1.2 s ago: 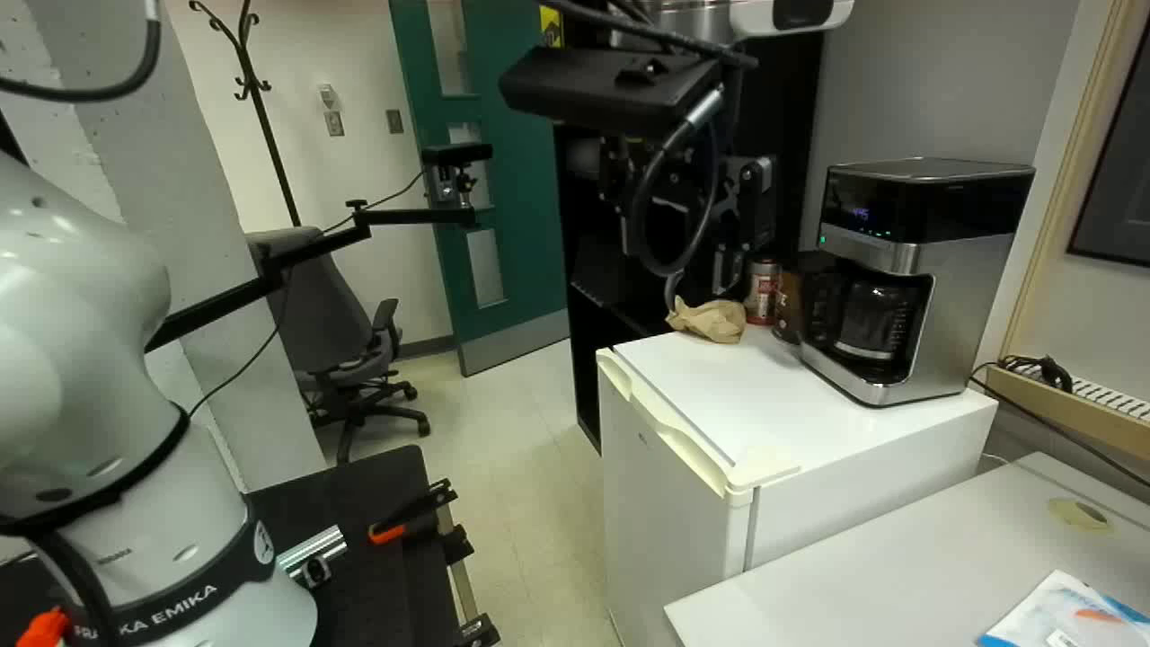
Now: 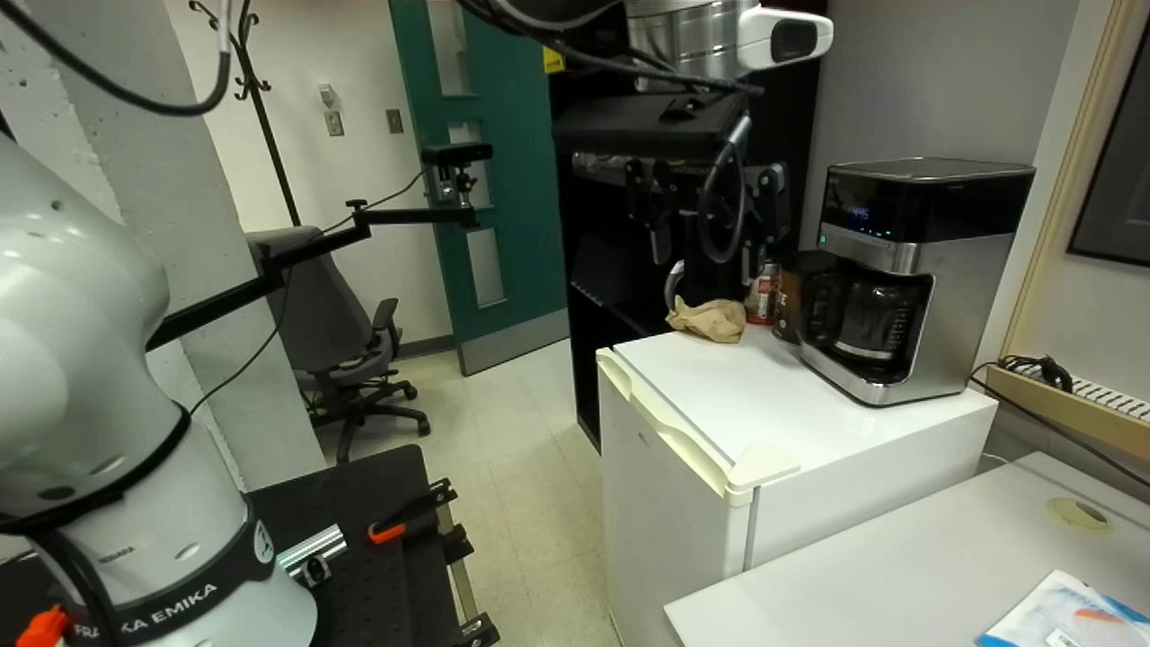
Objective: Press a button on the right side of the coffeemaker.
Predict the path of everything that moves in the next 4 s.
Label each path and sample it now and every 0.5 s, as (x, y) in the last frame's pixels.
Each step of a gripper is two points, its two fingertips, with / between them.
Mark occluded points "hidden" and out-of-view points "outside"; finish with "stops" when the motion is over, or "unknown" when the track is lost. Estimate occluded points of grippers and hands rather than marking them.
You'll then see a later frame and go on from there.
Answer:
gripper: (748, 283)/(669, 264) (768, 278)/(722, 277) (787, 274)/(785, 275) (828, 255)/(827, 255) (843, 243)/(842, 244) (853, 239)/(852, 240) (862, 244)/(861, 244) stops

